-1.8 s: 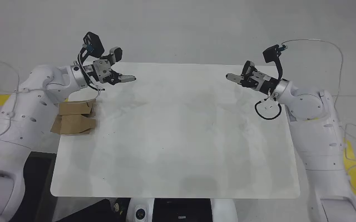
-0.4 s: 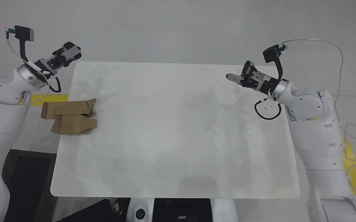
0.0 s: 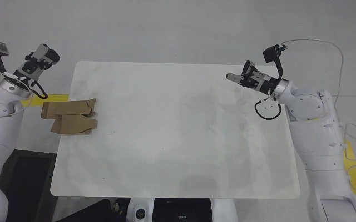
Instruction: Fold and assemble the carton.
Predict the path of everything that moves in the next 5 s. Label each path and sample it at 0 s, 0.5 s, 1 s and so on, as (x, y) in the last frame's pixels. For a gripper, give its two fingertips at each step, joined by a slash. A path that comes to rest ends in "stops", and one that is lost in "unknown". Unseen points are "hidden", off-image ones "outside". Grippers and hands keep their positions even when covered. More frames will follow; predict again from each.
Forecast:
brown cardboard carton: (72, 117) (72, 117) (72, 117) (72, 117) (72, 117) (74, 111) (79, 96) (84, 81) (101, 75) (131, 90) (148, 106)
robot's left gripper: (52, 52)/(43, 46) (31, 69)/(17, 59) (24, 90)/(8, 79) (27, 110)/(14, 96) (46, 120)/(35, 105) (55, 114)/(47, 105) (43, 94)/(43, 94) (47, 64)/(47, 64) (86, 53)/(86, 53) (127, 66)/(127, 66) (150, 81)/(150, 81)
robot's right gripper: (227, 77)/(241, 66) (227, 77)/(241, 66) (227, 77)/(241, 66) (227, 77)/(241, 66) (227, 77)/(241, 66) (227, 77)/(241, 66) (227, 77)/(241, 66) (227, 77)/(241, 66) (227, 77)/(241, 66) (227, 77)/(241, 66) (219, 86)/(231, 75)

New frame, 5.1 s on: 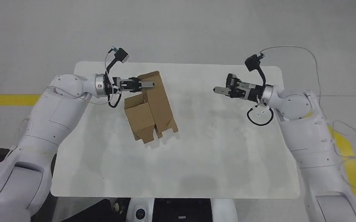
brown cardboard carton: (151, 109) (160, 120) (164, 117) (165, 115) (168, 106) (176, 92) (180, 85) (181, 84) (180, 83) (180, 91) (181, 95)
robot's left gripper: (154, 84)/(154, 84) (167, 95)/(167, 95) (171, 92)/(171, 92) (170, 90)/(170, 90) (158, 73)/(156, 72) (152, 80)/(149, 78) (164, 94)/(161, 95) (170, 99)/(168, 99) (168, 97)/(168, 97) (164, 100)/(164, 100) (164, 105)/(164, 105)
robot's right gripper: (214, 91)/(224, 80) (191, 104)/(193, 94) (177, 113)/(177, 107) (169, 113)/(169, 112) (169, 108)/(169, 108) (183, 88)/(183, 88) (185, 83)/(185, 83) (186, 82)/(186, 82) (187, 82)/(187, 83) (204, 85)/(201, 87) (207, 87)/(202, 89)

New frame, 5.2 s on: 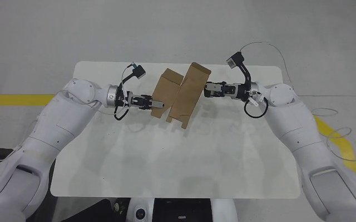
brown cardboard carton: (181, 95) (181, 94) (181, 104) (180, 115) (180, 121) (180, 121) (180, 117) (183, 108) (186, 96) stops
robot's left gripper: (164, 105)/(164, 105) (164, 104)/(165, 104) (160, 112)/(160, 112) (162, 125)/(162, 125) (162, 127)/(162, 127) (162, 127)/(162, 127) (162, 125)/(162, 126) (153, 106)/(151, 102) (163, 102)/(161, 91) (163, 101)/(159, 90) (158, 96)/(152, 84)
robot's right gripper: (207, 87)/(202, 89) (207, 87)/(202, 89) (211, 89)/(208, 90) (206, 95)/(204, 96) (202, 107)/(199, 107) (197, 111)/(197, 110) (196, 111)/(196, 111) (202, 100)/(202, 100) (203, 91)/(203, 91) stops

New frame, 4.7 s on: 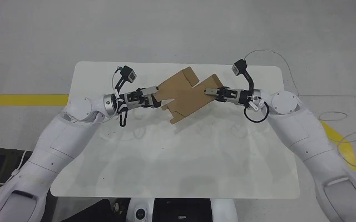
brown cardboard carton: (187, 94) (187, 95) (186, 96) (185, 97) (186, 98) (186, 96) (181, 100) (178, 110) (180, 117) (181, 117) (187, 115)
robot's left gripper: (160, 99)/(156, 87) (158, 95)/(152, 82) (160, 93)/(156, 80) (161, 96)/(161, 86) (164, 97)/(166, 93) (166, 97)/(166, 97) (164, 94)/(164, 94) (166, 109)/(166, 109) (169, 113)/(169, 113) stops
robot's right gripper: (204, 91)/(204, 91) (203, 93)/(203, 93) (202, 92)/(202, 92) (202, 94)/(202, 94) (202, 94)/(202, 94) (202, 94)/(203, 94) (218, 86)/(219, 88) (201, 108)/(195, 103) (193, 112)/(188, 105) (189, 111)/(185, 107) (190, 109)/(187, 108)

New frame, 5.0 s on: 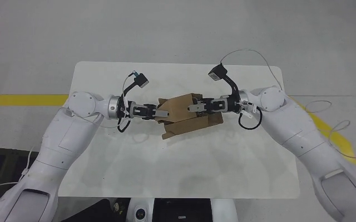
brown cardboard carton: (187, 115) (187, 115) (188, 117) (189, 115) (189, 113) (187, 112) (187, 111) (189, 107) (189, 117) (184, 124) (183, 125)
robot's left gripper: (169, 114)/(169, 114) (169, 115)/(169, 115) (171, 116)/(171, 116) (170, 114)/(170, 114) (166, 109)/(157, 105) (174, 109)/(163, 103) (177, 110)/(171, 108) (171, 106)/(162, 101) (163, 105)/(157, 101) (167, 106)/(161, 102) (169, 108)/(164, 104)
robot's right gripper: (190, 109)/(187, 108) (184, 112)/(182, 111) (179, 112)/(179, 112) (179, 112)/(179, 112) (180, 110)/(180, 110) (176, 109)/(176, 109) (174, 109)/(174, 109) (180, 103)/(180, 103) (177, 114)/(177, 114) (173, 124)/(173, 124) (170, 125)/(170, 125)

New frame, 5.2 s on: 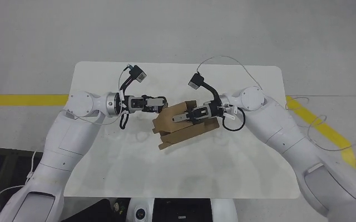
brown cardboard carton: (184, 123) (190, 108) (190, 98) (186, 94) (181, 93) (175, 92) (176, 93) (187, 90) (197, 95) (201, 100) (201, 100)
robot's left gripper: (167, 105)/(162, 101) (168, 107)/(164, 103) (171, 111)/(167, 107) (174, 114)/(170, 110) (176, 117)/(172, 113) (175, 115)/(171, 110) (174, 115)/(170, 110) (170, 112)/(165, 107) (156, 102)/(161, 100) (161, 107)/(171, 105) (169, 107)/(179, 106)
robot's right gripper: (173, 120)/(173, 120) (180, 105)/(180, 105) (183, 93)/(183, 93) (179, 91)/(179, 91) (175, 91)/(175, 91) (169, 96)/(169, 96) (169, 95)/(169, 95) (180, 87)/(180, 87) (192, 91)/(192, 91) (197, 97)/(197, 97) (195, 98)/(195, 98)

